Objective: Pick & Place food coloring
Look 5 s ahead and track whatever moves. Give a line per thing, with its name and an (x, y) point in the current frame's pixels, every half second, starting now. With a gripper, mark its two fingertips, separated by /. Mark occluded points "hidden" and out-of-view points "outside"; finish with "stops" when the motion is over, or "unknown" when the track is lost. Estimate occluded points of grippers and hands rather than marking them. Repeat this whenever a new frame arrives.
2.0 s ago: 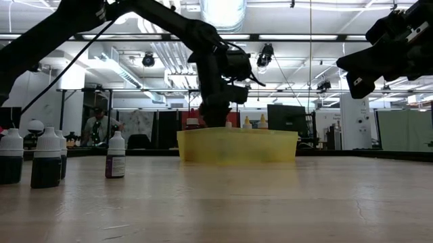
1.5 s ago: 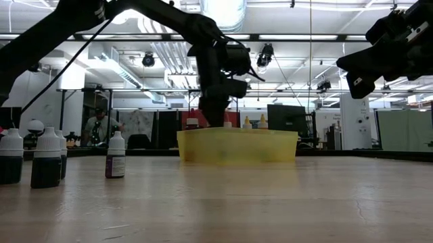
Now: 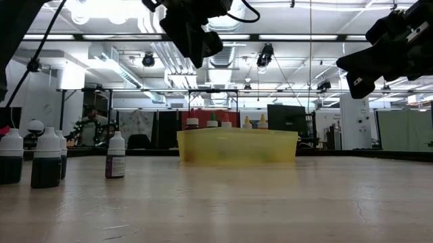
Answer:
small purple-labeled food coloring bottle: (116, 155) (116, 155) (116, 155) (116, 155) (116, 155) (116, 155) (116, 155) (116, 155) (116, 155) (121, 148) (130, 135)
robot's left gripper: (195, 64)/(187, 58) (185, 52)/(172, 45) (174, 39)/(157, 33) (122, 35)/(96, 30) (103, 75)/(76, 73) (127, 97)/(102, 96) (142, 125)/(118, 125) (136, 135)/(112, 134) (131, 148)/(107, 148) (134, 157)/(110, 157) (129, 158)/(113, 158)

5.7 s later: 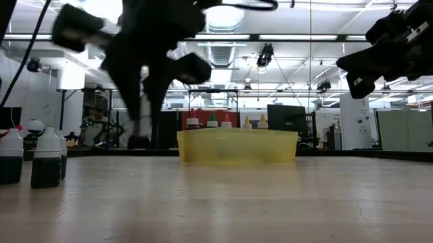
small purple-labeled food coloring bottle: (143, 117) (167, 103) (192, 89) (212, 83) (213, 103) (219, 107) (218, 120) (217, 130) hidden hidden hidden
robot's left gripper: (150, 119)/(142, 118) (213, 62)/(209, 61) (216, 72)/(213, 70) (214, 86)/(212, 86) (211, 112)/(208, 111) (223, 108)/(220, 108) (218, 120)/(215, 120) (215, 131)/(213, 131) (211, 140)/(208, 140) (216, 141)/(213, 141) (216, 139)/(214, 139)

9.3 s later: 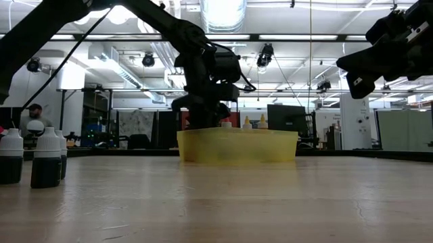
robot's left gripper: (212, 143)/(210, 143) (213, 142)/(209, 142) (213, 141)/(209, 142) (214, 129)/(210, 129) (212, 117)/(209, 117) (210, 89)/(206, 88) (190, 68)/(188, 63) (151, 41)/(143, 31) (94, 18)/(76, 3) (89, 7)/outside (69, 80)/(9, 56)

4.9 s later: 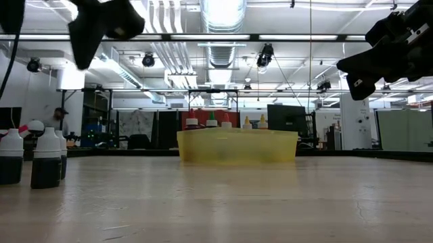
small dark blue food coloring bottle: (58, 155) (58, 155) (58, 155) (58, 155) (58, 155) (58, 155) (58, 155) (58, 155) (58, 155) (63, 152) (122, 109)
robot's left gripper: (78, 63)/(17, 34) (49, 121)/outside (52, 124)/(3, 113) (84, 116)/(41, 104) (90, 133)/(53, 127) (87, 142)/(50, 137) (85, 149)/(47, 145) (80, 151)/(47, 146) (77, 150)/(53, 147) (66, 147)/(60, 146) (118, 106)/(114, 104)

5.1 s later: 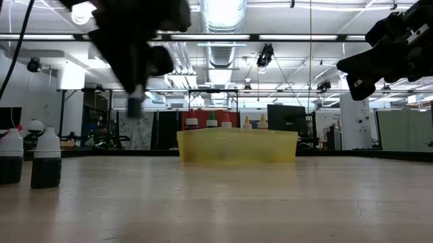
small dark blue food coloring bottle: (136, 99) (193, 79) (208, 94) (219, 99) (228, 106) (231, 124) hidden hidden hidden hidden hidden
robot's left gripper: (139, 94)/(136, 91) (195, 74)/(194, 72) (209, 91)/(208, 90) (220, 96)/(219, 95) (230, 103)/(230, 102) (230, 121)/(230, 121) (229, 134)/(229, 134) (233, 139)/(233, 139) (232, 139)/(232, 139) (231, 140)/(231, 140) (224, 140)/(224, 140)

